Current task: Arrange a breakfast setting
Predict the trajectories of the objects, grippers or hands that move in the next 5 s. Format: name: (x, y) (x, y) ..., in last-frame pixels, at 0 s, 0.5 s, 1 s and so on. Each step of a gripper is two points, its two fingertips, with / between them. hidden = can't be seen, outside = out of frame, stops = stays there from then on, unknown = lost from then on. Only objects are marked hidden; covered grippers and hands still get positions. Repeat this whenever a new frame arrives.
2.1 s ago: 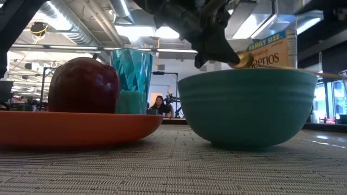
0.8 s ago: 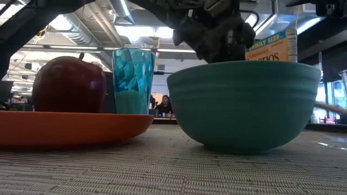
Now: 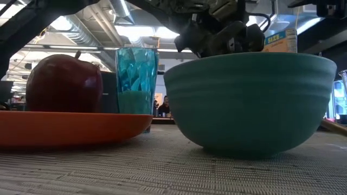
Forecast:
gold spoon: (304, 115) (305, 99) (311, 115) (319, 145) (320, 145) (320, 145) (315, 145) (311, 142) (314, 140) stops
green bowl: (249, 102) (250, 102) (250, 102) (250, 102) (250, 102) (250, 102) (247, 103) (247, 106) (254, 107) stops
orange plate: (64, 129) (64, 129) (64, 129) (64, 129) (64, 129) (64, 129) (64, 130) (70, 130) (79, 130) stops
red apple: (65, 89) (64, 89) (64, 89) (64, 89) (64, 89) (64, 89) (63, 89) (76, 89) (98, 90) stops
blue faceted tumbler: (137, 88) (137, 88) (137, 88) (137, 88) (137, 88) (137, 88) (132, 88) (128, 89) (131, 89) stops
dark mug: (99, 99) (99, 99) (99, 99) (99, 99) (99, 99) (99, 99) (94, 99) (83, 98) (77, 98) stops
woven beige placemat: (169, 159) (169, 159) (169, 159) (169, 159) (169, 159) (169, 159) (168, 159) (170, 158) (178, 157) stops
robot's left gripper: (266, 98)/(266, 97) (277, 86)/(277, 85) (282, 95)/(282, 94) (269, 86)/(272, 78) (209, 30)/(210, 24) (161, 4)/(162, 0) outside outside (138, 1)/outside (120, 29)/(121, 27) (89, 57)/(91, 54)
robot's right gripper: outside/(289, 11) outside/(290, 10) outside/(297, 10) (296, 20)/(302, 40) (286, 77)/(286, 78) (272, 115)/(272, 115) (286, 143)/(286, 143) (263, 140)/(263, 140) (255, 125)/(255, 125) (277, 122)/(277, 122) (271, 128)/(271, 128)

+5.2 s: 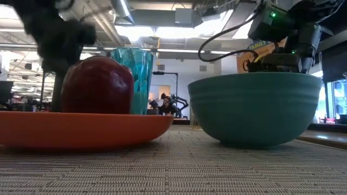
gold spoon: (314, 140) (314, 140) (312, 140) (307, 140) stops
green bowl: (254, 107) (254, 107) (252, 107) (245, 108) (242, 108) stops
red apple: (98, 90) (98, 91) (97, 92) (92, 92) (89, 92) stops
dark mug: (77, 98) (80, 98) (85, 99) (82, 99) (78, 99) stops
woven beige placemat: (178, 157) (178, 157) (177, 156) (173, 156) stops
robot's left gripper: (85, 88)/(87, 86) (70, 128)/(70, 128) (71, 134)/(71, 134) (71, 122)/(71, 122) (112, 31)/(112, 31) outside (92, 5)/(92, 5) (76, 25)/(76, 25) (79, 37)/(79, 37) (81, 41)/(81, 41) (78, 41)/(78, 41)
robot's right gripper: (271, 128)/(271, 128) (276, 131)/(276, 131) (275, 130)/(275, 130) (260, 113)/(260, 113) (224, 16)/(224, 16) outside (263, 7)/(263, 7) (269, 20)/(269, 20) (271, 35)/(271, 35) (271, 41)/(271, 41) (271, 46)/(271, 46)

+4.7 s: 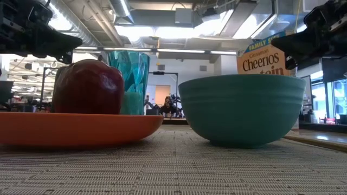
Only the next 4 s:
robot's right gripper: (271, 48)/(271, 48) (271, 51)/(271, 51) (273, 68)/(273, 68) (275, 76)/(275, 76) stops

